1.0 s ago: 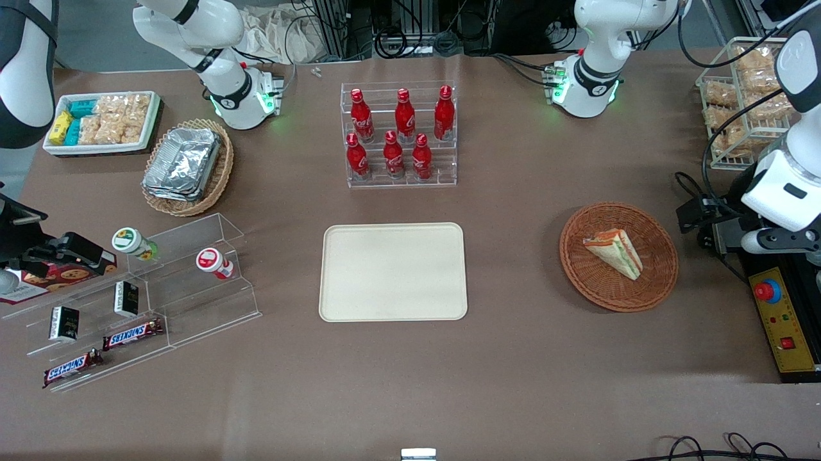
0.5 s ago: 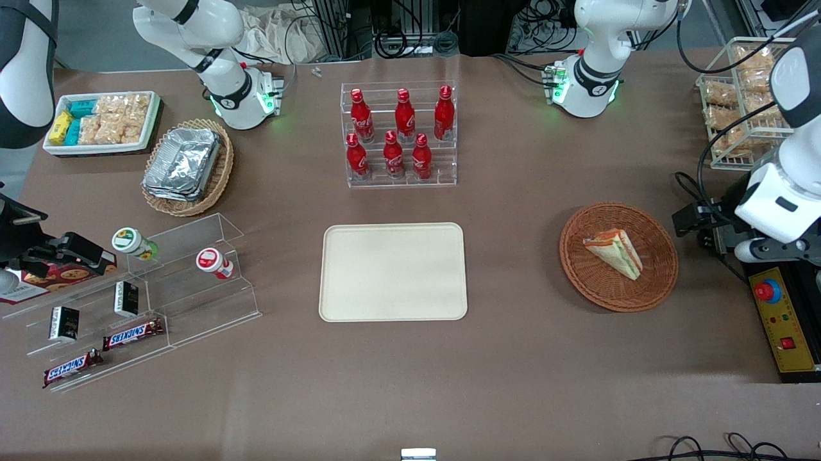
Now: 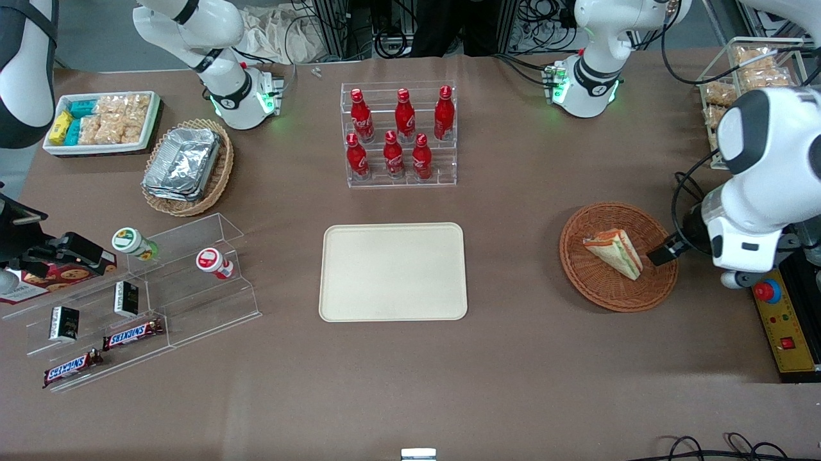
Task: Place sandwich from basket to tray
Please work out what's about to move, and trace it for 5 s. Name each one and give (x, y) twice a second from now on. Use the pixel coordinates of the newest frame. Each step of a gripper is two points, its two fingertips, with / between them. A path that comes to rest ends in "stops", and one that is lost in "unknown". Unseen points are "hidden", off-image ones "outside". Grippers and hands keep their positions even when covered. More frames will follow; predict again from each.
triangular sandwich: (616, 251) (616, 251) (616, 251) (616, 251) (616, 251) (616, 252) (642, 240) (612, 224) (529, 228) hidden (448, 270)
gripper: (654, 259)/(686, 233) (634, 263)/(654, 233) (626, 261)/(642, 232) (619, 263)/(635, 234) (614, 263)/(628, 237) (615, 257)/(620, 247) (642, 244)/(645, 239) (618, 216)/(625, 212) (492, 227)/(498, 226) (454, 255)/(460, 255) (446, 264)/(452, 264)

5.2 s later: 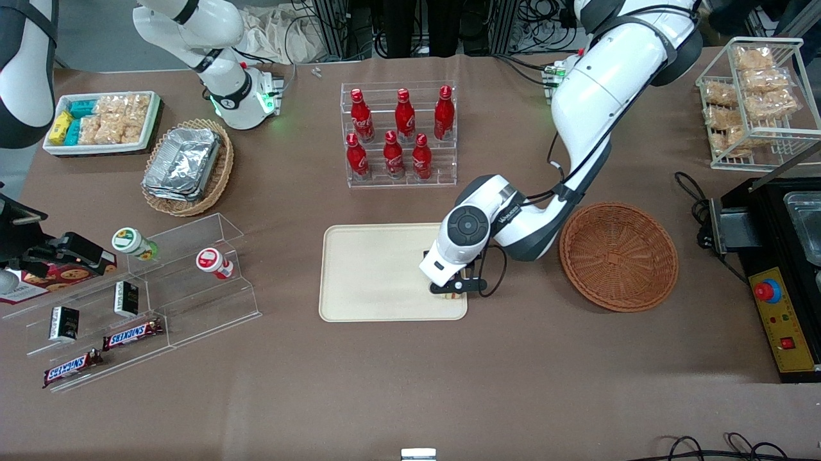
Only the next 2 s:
gripper: (444, 264)/(454, 263) (430, 269)/(463, 267) (478, 263)/(520, 253) (545, 238)/(590, 221) (594, 235)/(640, 221)

